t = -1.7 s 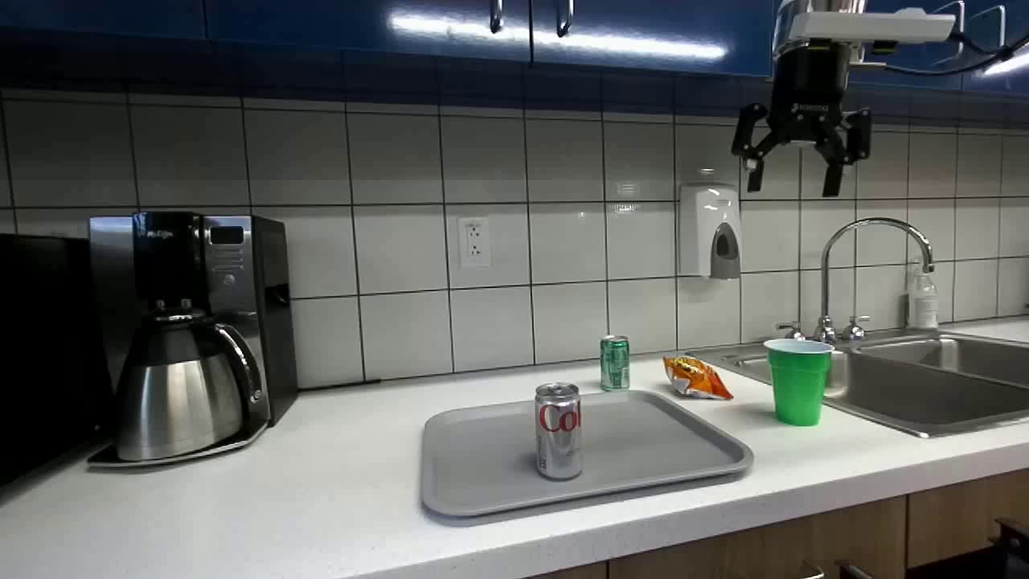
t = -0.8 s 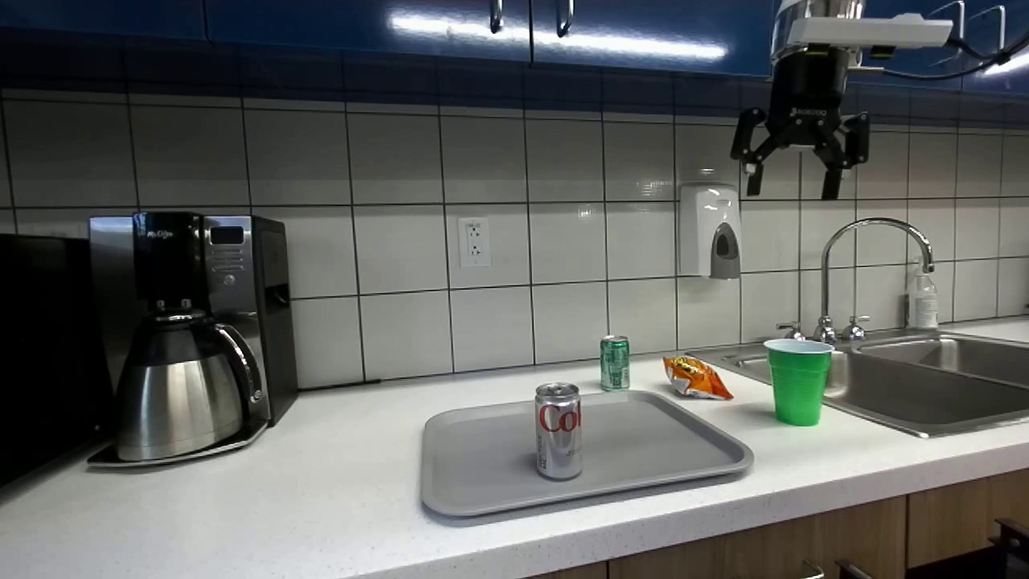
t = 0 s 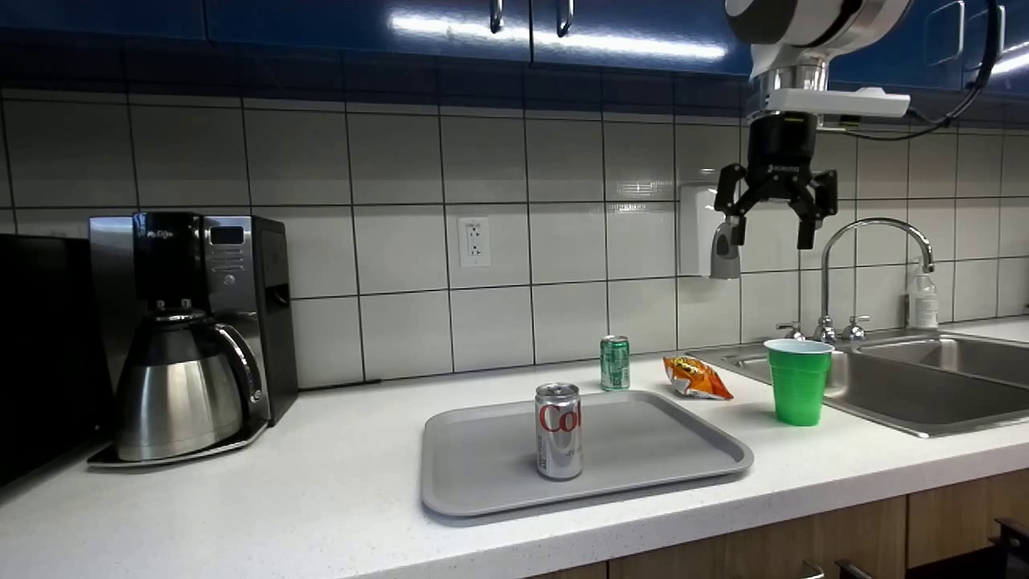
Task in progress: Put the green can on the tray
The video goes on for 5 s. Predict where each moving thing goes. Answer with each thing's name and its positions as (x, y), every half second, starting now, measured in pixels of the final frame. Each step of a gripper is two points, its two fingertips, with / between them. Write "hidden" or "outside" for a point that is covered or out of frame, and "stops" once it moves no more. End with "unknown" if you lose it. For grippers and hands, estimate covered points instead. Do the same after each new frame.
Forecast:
gripper: (802, 248)/(742, 246) (783, 277)/(729, 276) (748, 306)/(698, 307) (723, 326)/(677, 329) (696, 338)/(653, 342) (677, 347)/(636, 351) (662, 348)/(622, 353) (652, 354)/(612, 357) (643, 356)/(604, 359) (635, 361)/(601, 365) (630, 363)/(604, 366)

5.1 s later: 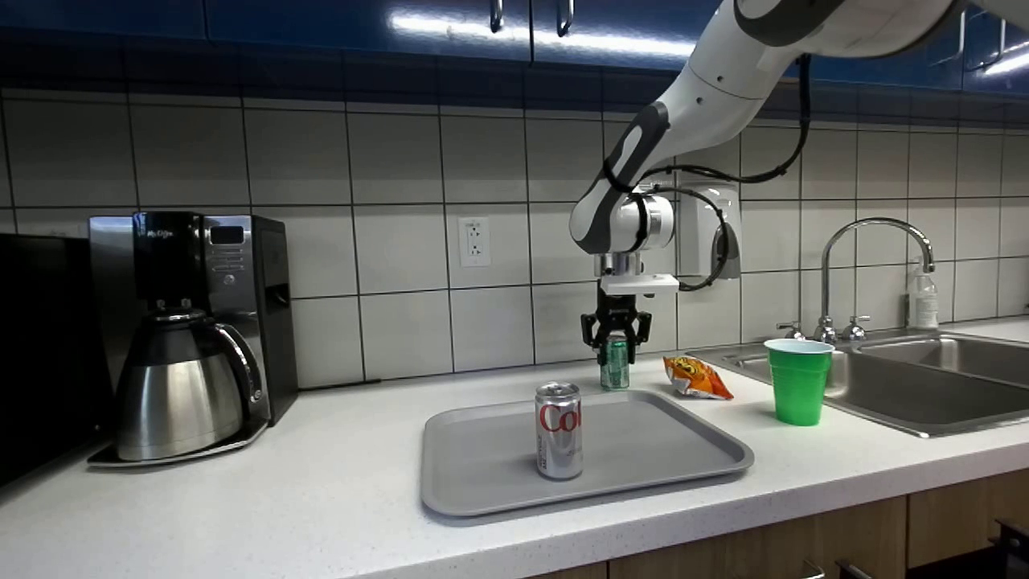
green soda can: (614, 363) (611, 354) (610, 344) (616, 339) (628, 338) (650, 345) (671, 363) (681, 380) (684, 389) (688, 398) (693, 412)
gripper: (630, 363)/(604, 366) (627, 356)/(601, 358) (625, 345)/(599, 347) (630, 340)/(603, 342) (643, 337)/(614, 340) (665, 343)/(637, 346) (689, 363)/(660, 368) (698, 377)/(670, 383) (701, 384)/(674, 392) (703, 394)/(678, 403) (708, 404)/(682, 414)

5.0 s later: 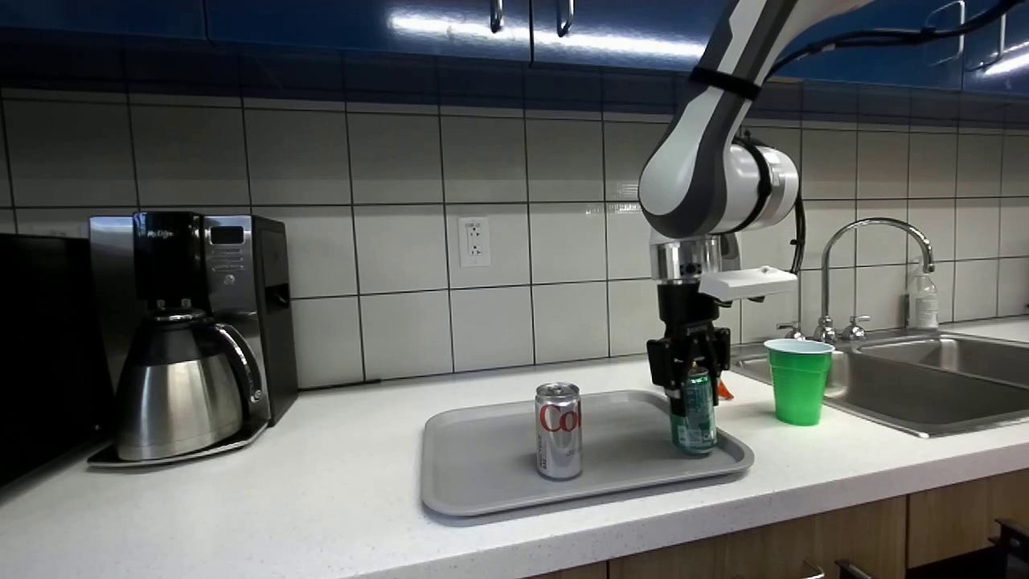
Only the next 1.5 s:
gripper: (708, 404)/(682, 414) (710, 390)/(673, 405) (698, 363)/(662, 377) (693, 335)/(659, 349)

